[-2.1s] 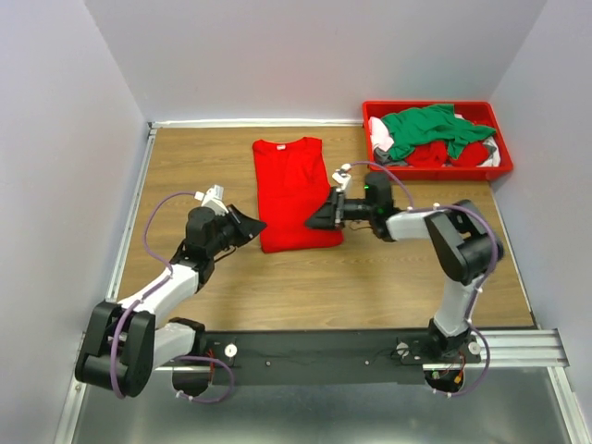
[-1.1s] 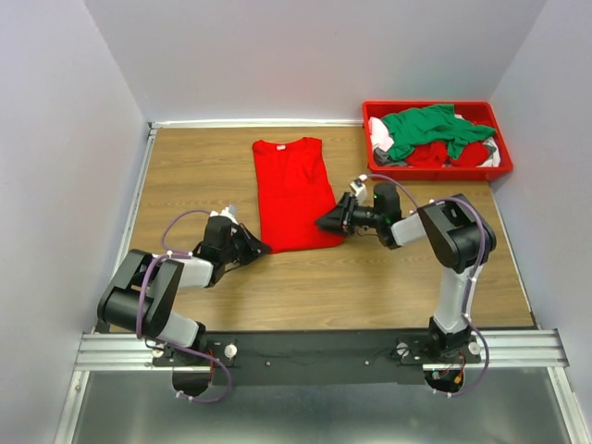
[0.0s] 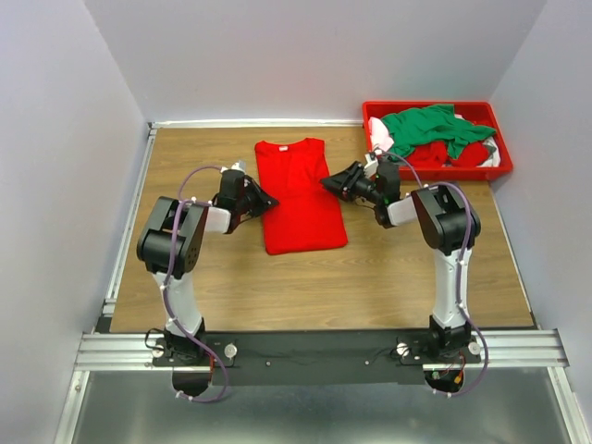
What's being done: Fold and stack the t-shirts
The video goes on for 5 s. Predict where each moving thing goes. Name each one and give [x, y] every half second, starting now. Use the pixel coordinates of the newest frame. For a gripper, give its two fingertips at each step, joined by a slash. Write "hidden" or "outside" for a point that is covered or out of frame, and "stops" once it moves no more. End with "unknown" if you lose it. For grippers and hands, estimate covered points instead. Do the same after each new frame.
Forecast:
red t-shirt: [299, 198] [298, 199] [290, 208] [290, 209] [302, 221] [302, 222] stops
robot's left gripper: [276, 200]/[276, 200] [270, 207]/[270, 207] [256, 215]/[258, 214] [238, 212]/[247, 208] [251, 245]/[263, 241] [244, 256]/[261, 254] [252, 264]/[265, 264] [258, 269]/[271, 269] [253, 271]/[267, 271] [270, 273]/[270, 273] [276, 281]/[276, 281]
robot's right gripper: [321, 182]/[324, 186] [334, 185]/[337, 191] [312, 191]/[316, 197] [316, 199]/[320, 205] [336, 218]/[344, 224] [335, 258]/[354, 262] [333, 271]/[354, 273] [332, 273]/[353, 275] [331, 276]/[352, 277] [329, 274]/[350, 275] [338, 274]/[352, 275]

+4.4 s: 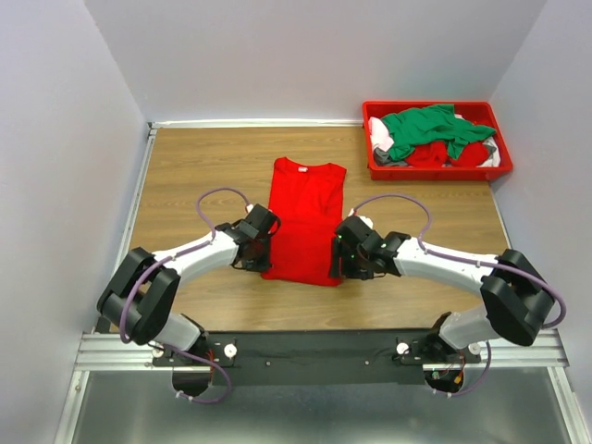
red t-shirt: [304, 222] [305, 225] [306, 227] [303, 231] [306, 243] [312, 258] [306, 246] [304, 241] [300, 239] [299, 235] [299, 230]
robot's left gripper: [266, 271]/[266, 271] [276, 280]/[276, 280] [276, 281]/[276, 281] [274, 286]/[274, 286] [280, 301]/[280, 301] [287, 289]/[287, 289] [279, 270]/[279, 270] [269, 249]/[269, 249] [257, 237]/[257, 237] [258, 231]/[258, 231] [247, 213]/[262, 212]
robot's right gripper: [330, 274]/[351, 275] [336, 274]/[350, 274] [343, 279]/[357, 279] [345, 283]/[350, 284] [359, 304]/[359, 304] [366, 277]/[366, 277] [358, 239]/[358, 239] [339, 209]/[339, 209] [325, 207]/[325, 207] [325, 202]/[325, 202] [328, 201]/[339, 201]

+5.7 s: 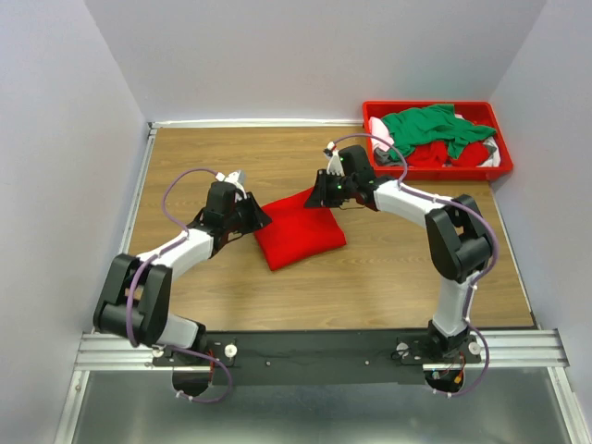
red t-shirt: [300, 228] [296, 226] [294, 226] [292, 226] [288, 227] [288, 227] [288, 227] [288, 227] [326, 223] [408, 216] [452, 212]
robot's left gripper: [267, 220]/[271, 219] [261, 217]/[265, 214] [282, 220]/[285, 219] [266, 256]/[266, 255] [240, 222]/[246, 219] [197, 203]/[223, 195] [169, 203]/[201, 193] [165, 206]/[197, 196] [159, 209]/[191, 199] stops
robot's right gripper: [305, 206]/[307, 206] [301, 198]/[303, 200] [308, 203]/[310, 205] [327, 236]/[329, 240] [274, 231]/[276, 233] [277, 231]/[285, 235] [319, 215]/[335, 216] [319, 228]/[329, 228] [340, 227]/[340, 227] [448, 222]/[448, 222] [490, 199]/[490, 199]

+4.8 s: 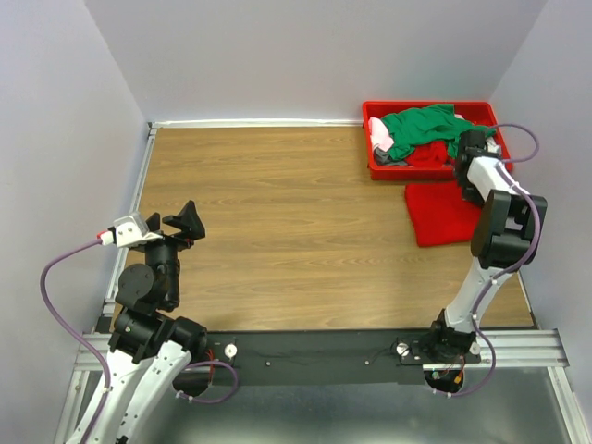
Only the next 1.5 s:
robot's left gripper: [159, 211]/[190, 201] [161, 211]/[193, 200] [154, 213]/[186, 201] [92, 233]/[121, 216]
robot's right gripper: [485, 207]/[485, 207] [486, 206]/[508, 205] [525, 142]/[559, 165] [538, 195]/[574, 224]

